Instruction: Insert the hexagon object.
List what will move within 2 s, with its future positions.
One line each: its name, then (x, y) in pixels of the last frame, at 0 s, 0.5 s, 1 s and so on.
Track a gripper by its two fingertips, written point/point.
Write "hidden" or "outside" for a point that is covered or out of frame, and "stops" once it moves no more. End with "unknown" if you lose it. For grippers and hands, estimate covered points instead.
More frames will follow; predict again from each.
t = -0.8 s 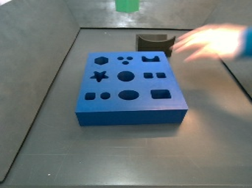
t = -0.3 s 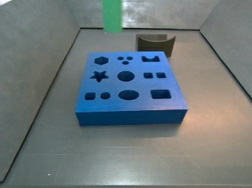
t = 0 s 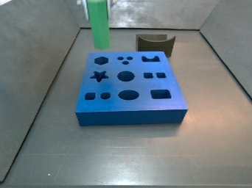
green hexagonal peg: (100, 24) (93, 40) (99, 43) (98, 50) (105, 60)
robot gripper: (88, 21)/(109, 20) (83, 38)/(102, 38) (89, 41)/(107, 40) (89, 48)/(106, 47) (96, 58)/(113, 57)

